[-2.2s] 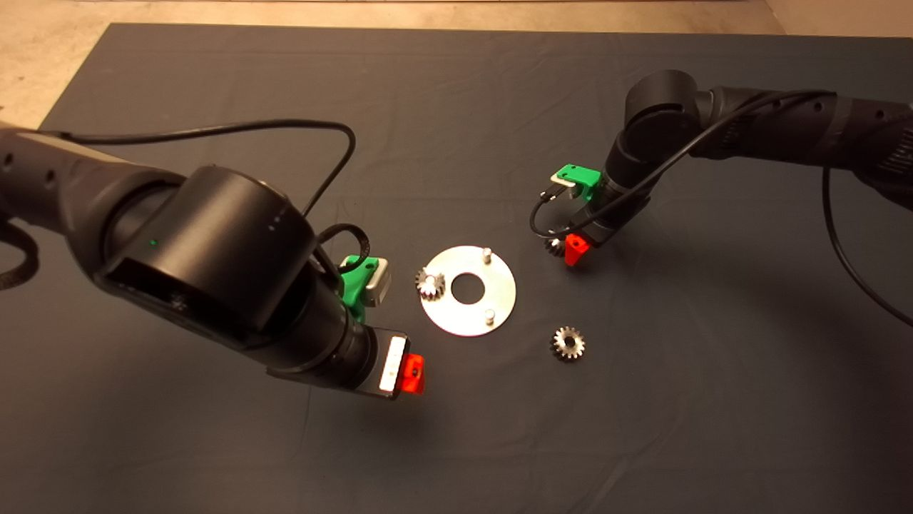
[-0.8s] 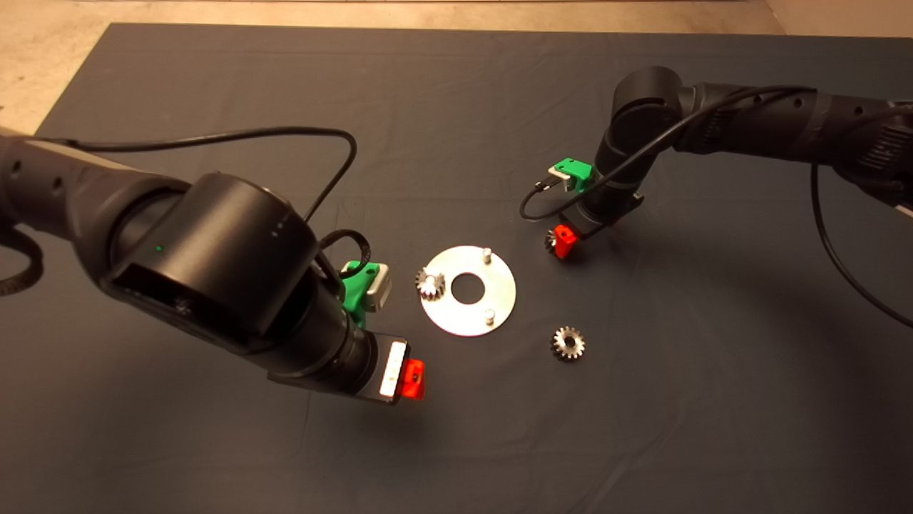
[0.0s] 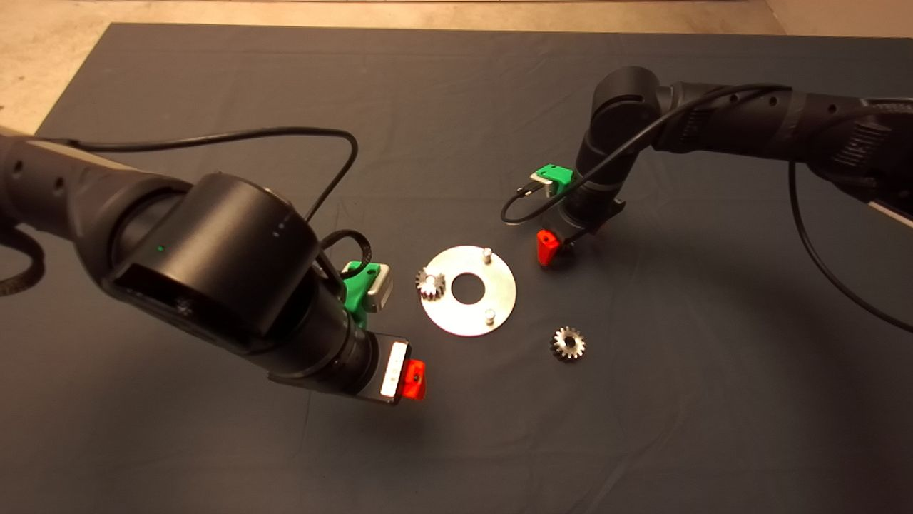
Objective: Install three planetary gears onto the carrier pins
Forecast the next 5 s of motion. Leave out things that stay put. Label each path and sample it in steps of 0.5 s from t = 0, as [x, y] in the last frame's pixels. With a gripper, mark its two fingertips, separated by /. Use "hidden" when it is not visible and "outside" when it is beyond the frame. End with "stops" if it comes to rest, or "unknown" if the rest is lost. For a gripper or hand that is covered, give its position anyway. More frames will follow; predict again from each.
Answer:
robot's left gripper: [328, 383]/[412, 393] [328, 385]/[412, 396] [328, 389]/[412, 401] [328, 394]/[413, 405] [328, 396]/[413, 407] [328, 400]/[413, 412] [327, 403]/[413, 416] stops
robot's right gripper: [547, 262]/[590, 237] [549, 258]/[587, 236] [557, 249]/[594, 232] stops

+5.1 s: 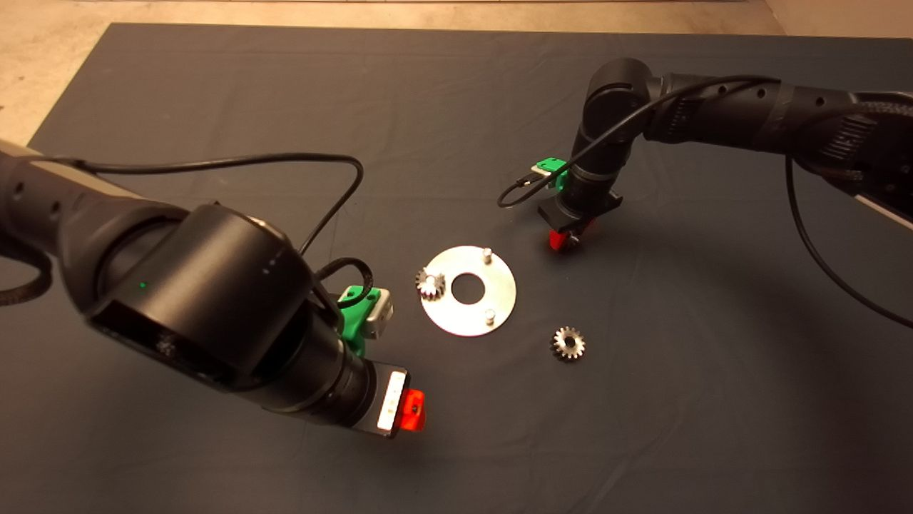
small steel gear: [569, 238] [557, 239] [544, 240] [525, 237] [505, 223] [504, 226] [501, 234] [499, 240] [496, 246] stops
robot's left gripper: [325, 410]/[412, 424] [325, 415]/[413, 430] [330, 423]/[418, 442] [331, 426]/[420, 444] stops
robot's right gripper: [558, 247]/[576, 239] [546, 258]/[564, 249] [532, 253]/[551, 243] [516, 240]/[537, 232] [490, 226]/[511, 219] [491, 236]/[512, 229] [490, 238]/[511, 231] [487, 250]/[508, 242] [487, 250]/[507, 242] [479, 253]/[499, 245] [477, 256]/[498, 247]

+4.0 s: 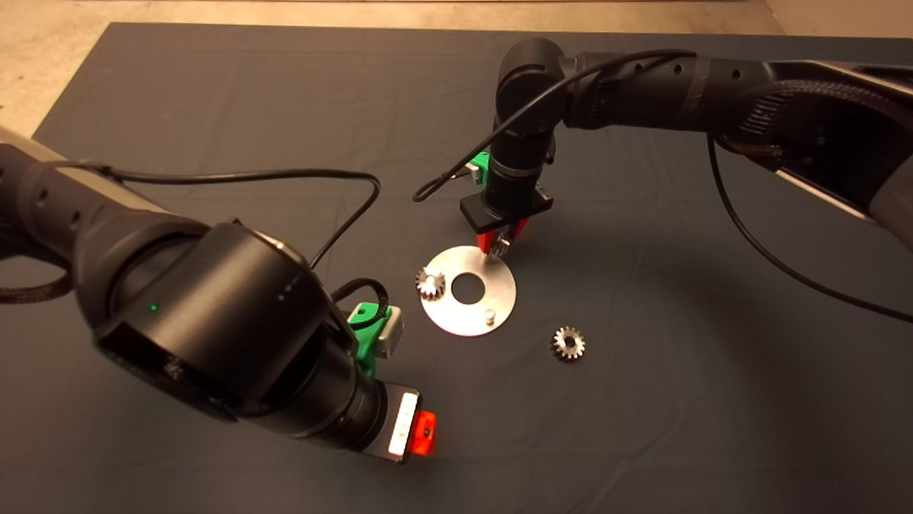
robot's left gripper: [332, 431]/[421, 447] [332, 431]/[421, 447] [332, 431]/[422, 447] [338, 433]/[428, 452] [347, 436]/[436, 458] stops

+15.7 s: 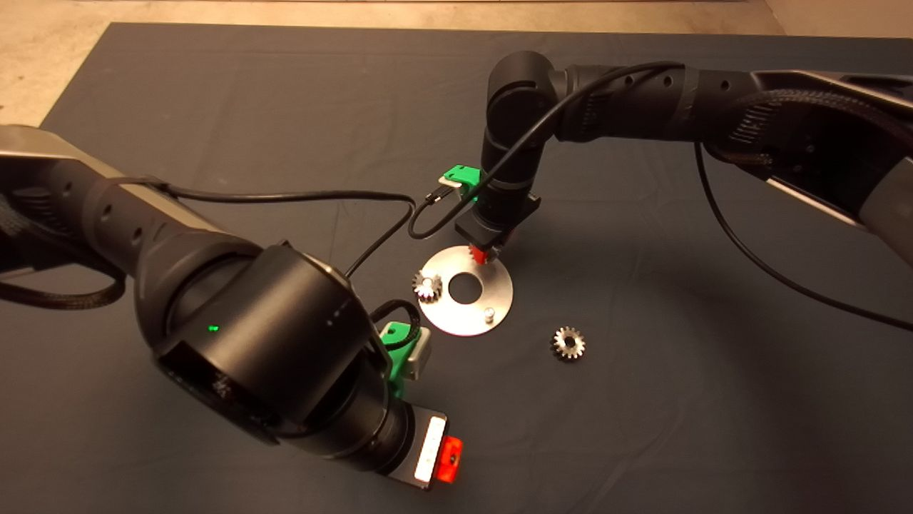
robot's right gripper: [482, 260]/[500, 245] [483, 260]/[500, 245] [478, 269]/[497, 252] [476, 272]/[499, 250] [475, 263]/[503, 237] [518, 297]/[552, 264] [568, 352]/[610, 310] [581, 374]/[631, 326] [591, 405]/[640, 362] [564, 407]/[613, 363] [554, 395]/[601, 351]

